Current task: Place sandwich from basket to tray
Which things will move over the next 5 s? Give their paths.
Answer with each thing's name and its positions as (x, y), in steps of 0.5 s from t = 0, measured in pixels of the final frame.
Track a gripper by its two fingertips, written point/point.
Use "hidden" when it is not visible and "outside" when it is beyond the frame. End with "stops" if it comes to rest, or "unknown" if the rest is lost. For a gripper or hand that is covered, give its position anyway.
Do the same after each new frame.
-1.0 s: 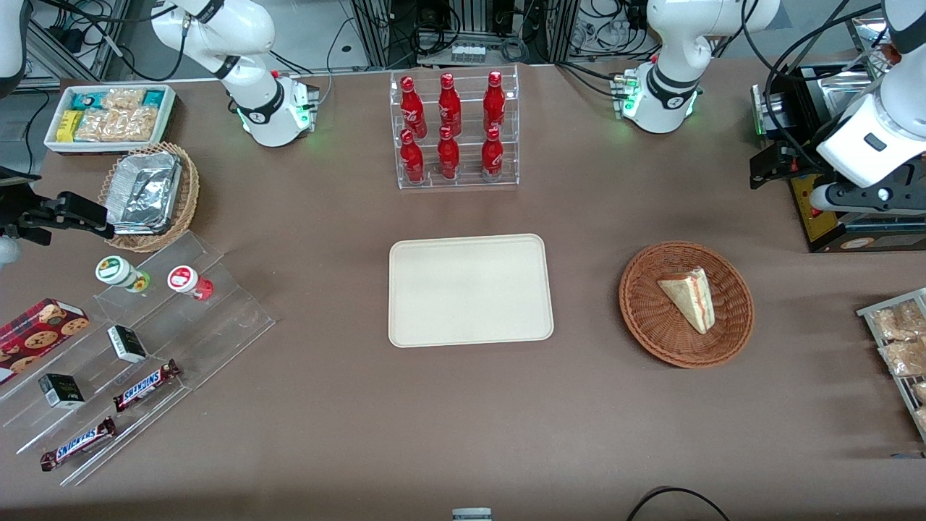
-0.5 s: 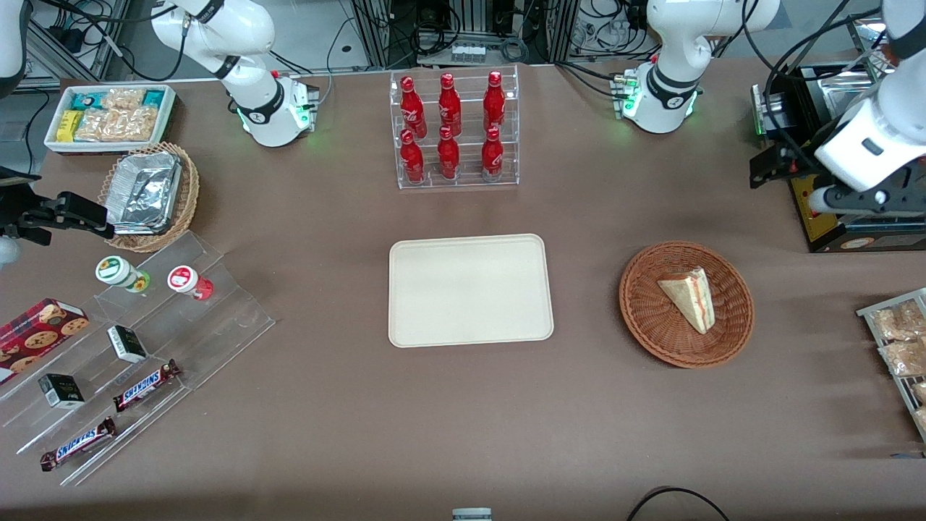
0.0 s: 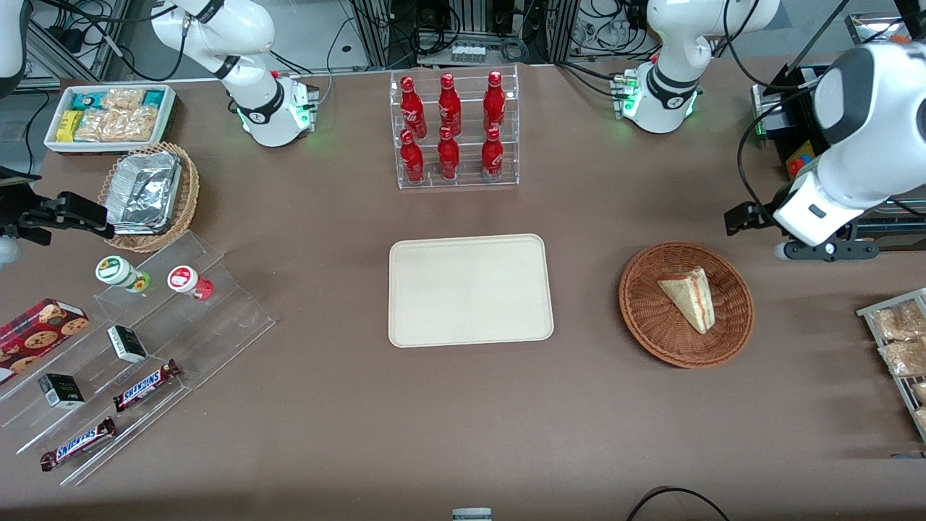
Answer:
triangular sandwich: (692, 298) (692, 298) (692, 298) (692, 298) (692, 298) (692, 298) (689, 298) (663, 294) (600, 291) (531, 287) (490, 287)
gripper: (730, 231)/(780, 230) (710, 262)/(752, 249) (702, 276)/(739, 259) (689, 289)/(724, 271) (677, 294)/(711, 276) (674, 296)/(706, 278) (680, 290)/(694, 282) (659, 277)/(667, 274) (597, 267)/(605, 266) (528, 261)/(535, 261) (477, 263)/(484, 263)

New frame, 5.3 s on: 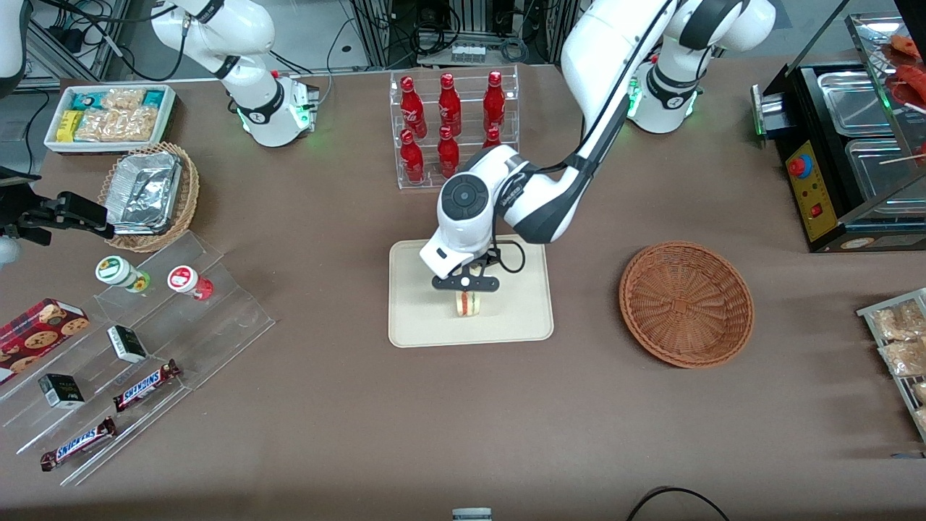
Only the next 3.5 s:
gripper: (466, 267)/(472, 267) (464, 270)/(470, 270) (466, 271)/(472, 270) (454, 271)/(479, 271) (447, 262)/(489, 262) (495, 261)/(542, 263) (557, 269)/(606, 273) (602, 265)/(653, 271)

